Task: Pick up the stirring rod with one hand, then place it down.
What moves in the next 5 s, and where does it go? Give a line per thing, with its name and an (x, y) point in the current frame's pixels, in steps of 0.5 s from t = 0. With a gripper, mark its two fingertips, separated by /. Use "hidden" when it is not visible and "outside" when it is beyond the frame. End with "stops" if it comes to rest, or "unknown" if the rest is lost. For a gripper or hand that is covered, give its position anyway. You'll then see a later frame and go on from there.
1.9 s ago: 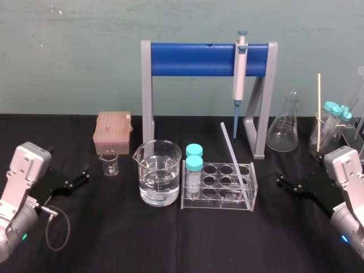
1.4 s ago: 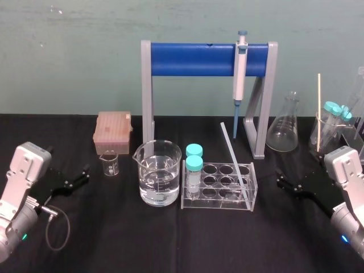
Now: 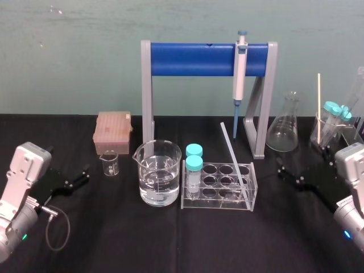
translucent white stirring rod: (235, 165) (235, 165) (235, 165) (235, 165) (235, 165) (235, 165) (235, 165) (235, 165) (235, 165) (238, 122) (242, 124)
robot's right gripper: (277, 161)/(309, 145) (253, 133)/(284, 116) (225, 132)/(252, 116) (211, 142)/(235, 129) (208, 152)/(231, 139) (208, 151)/(230, 139) (213, 148)/(226, 141) (219, 146)/(222, 144) (220, 146)/(222, 144) (225, 96)/(227, 95) (227, 90)/(230, 88)

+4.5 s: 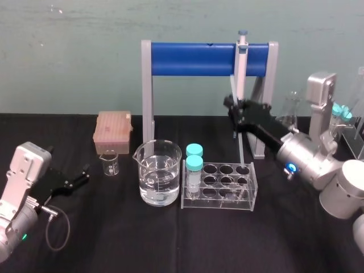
translucent white stirring rod: (238, 122) (242, 124) (245, 126) stops
robot's right gripper: (225, 96)/(227, 95) (227, 90)/(230, 88) (232, 102)/(235, 100) stops

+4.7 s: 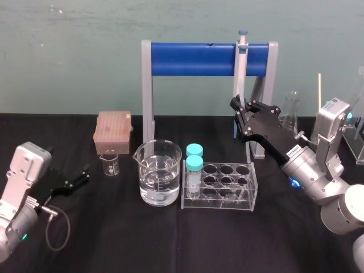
translucent white stirring rod: (245, 125) (244, 126) (242, 131) (237, 141) (233, 150) (232, 159) (232, 162) (233, 168) stops
robot's right gripper: (232, 101)/(234, 99) (232, 101)/(234, 99) (228, 107)/(231, 105) (223, 119)/(225, 117) (218, 130)/(220, 128) (213, 141)/(215, 139) (213, 143)/(215, 141) (210, 143)/(216, 138) (204, 147)/(220, 134) (202, 139)/(225, 120) (243, 94)/(273, 81)

